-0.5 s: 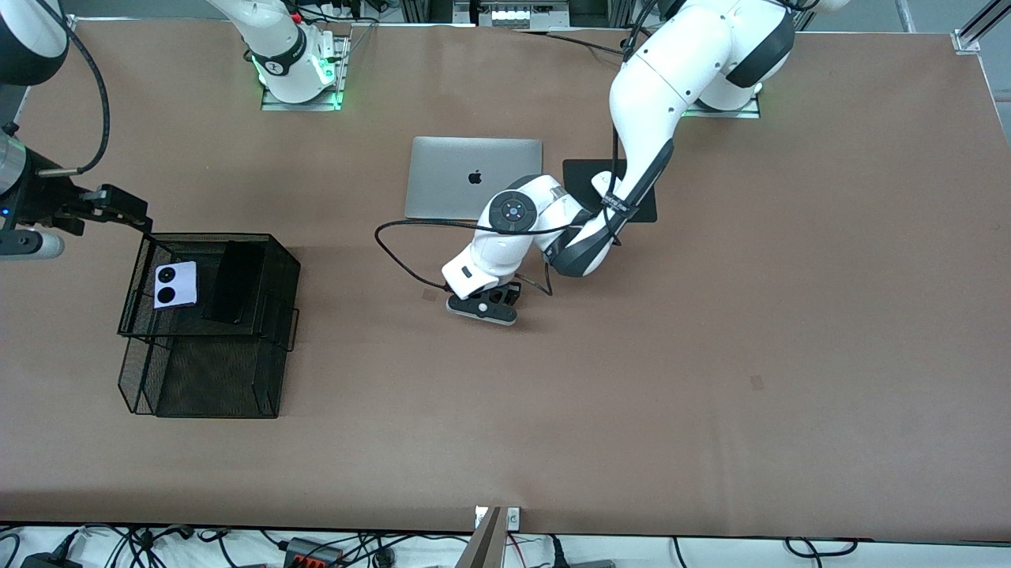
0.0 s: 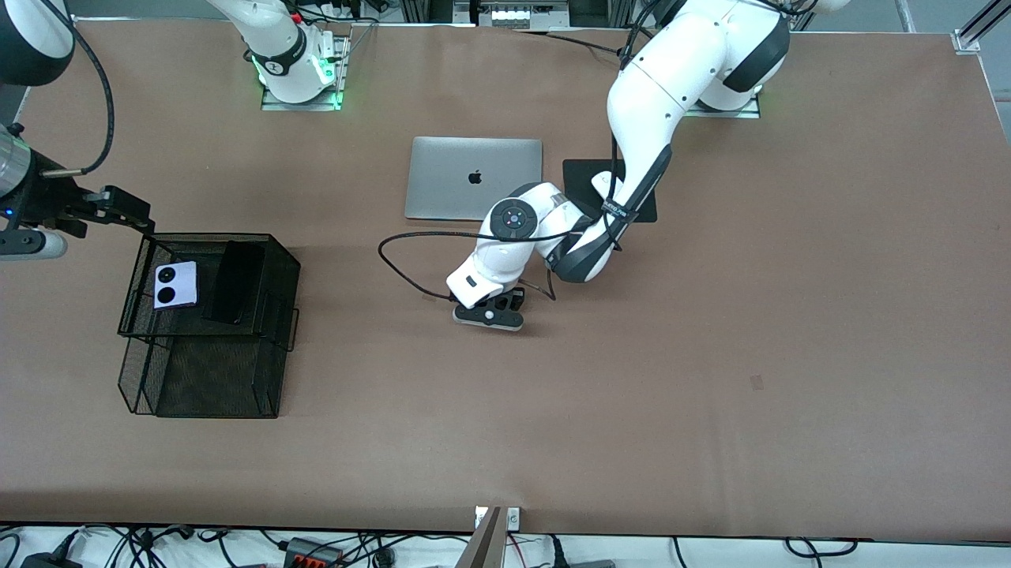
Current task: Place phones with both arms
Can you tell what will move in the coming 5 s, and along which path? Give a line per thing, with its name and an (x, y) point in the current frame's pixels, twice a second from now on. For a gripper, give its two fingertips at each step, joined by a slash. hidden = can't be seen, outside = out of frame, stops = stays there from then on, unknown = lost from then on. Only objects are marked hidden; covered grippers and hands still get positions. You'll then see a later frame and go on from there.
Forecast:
robot's left gripper: (463, 306)/(496, 311) (458, 310)/(499, 316) (489, 329)/(533, 335) (580, 337)/(626, 346) (663, 314)/(712, 323) (707, 307)/(754, 300) (709, 307)/(755, 298) (748, 317)/(794, 310) (824, 297)/(873, 292) (845, 276)/(896, 272) (848, 262)/(904, 254)
robot's right gripper: (87, 232)/(149, 230) (123, 257)/(182, 253) (195, 274)/(250, 264) (299, 303)/(347, 287) (397, 317)/(439, 301) (440, 305)/(481, 295) (455, 304)/(495, 295) (461, 304)/(500, 296) (461, 306)/(499, 298) (462, 307)/(496, 300) (409, 326)/(448, 323)

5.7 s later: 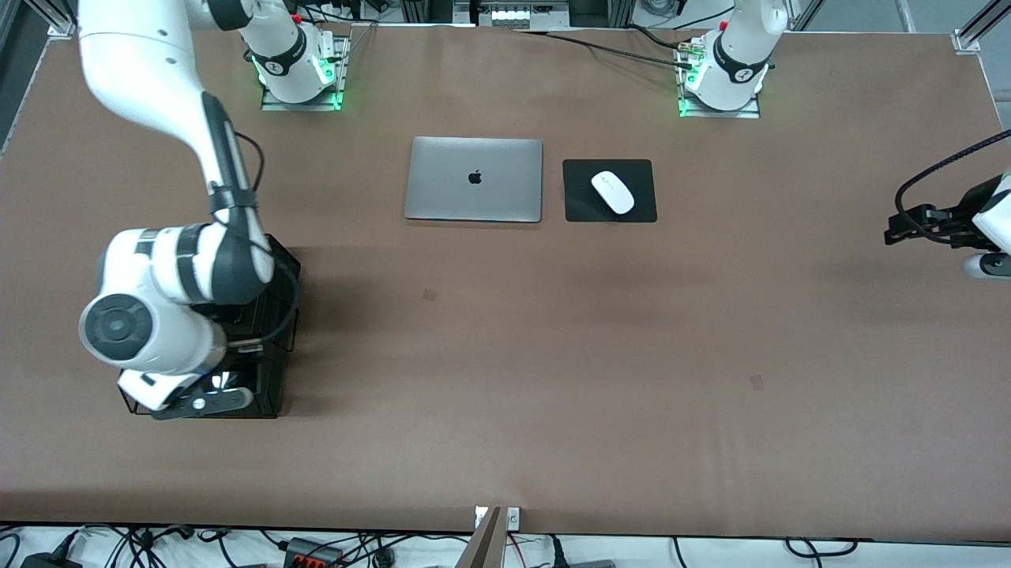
robot's left gripper: (887, 239)/(948, 243) (852, 242)/(909, 240) (857, 237)/(914, 232) (847, 227)/(904, 224) (846, 227)/(904, 225) (844, 227)/(902, 226) (855, 226)/(915, 226) (872, 216)/(932, 219) (865, 209)/(925, 212) (858, 205)/(920, 208) (851, 204)/(912, 210)
robot's right gripper: (217, 363)/(261, 357) (181, 363)/(223, 356) (185, 371)/(226, 364) (178, 372)/(226, 363) (150, 367)/(205, 355) (124, 303)/(183, 299) (87, 268)/(150, 267) (47, 248)/(113, 247) (58, 231)/(124, 231) (62, 212)/(126, 212) (59, 212)/(124, 212)

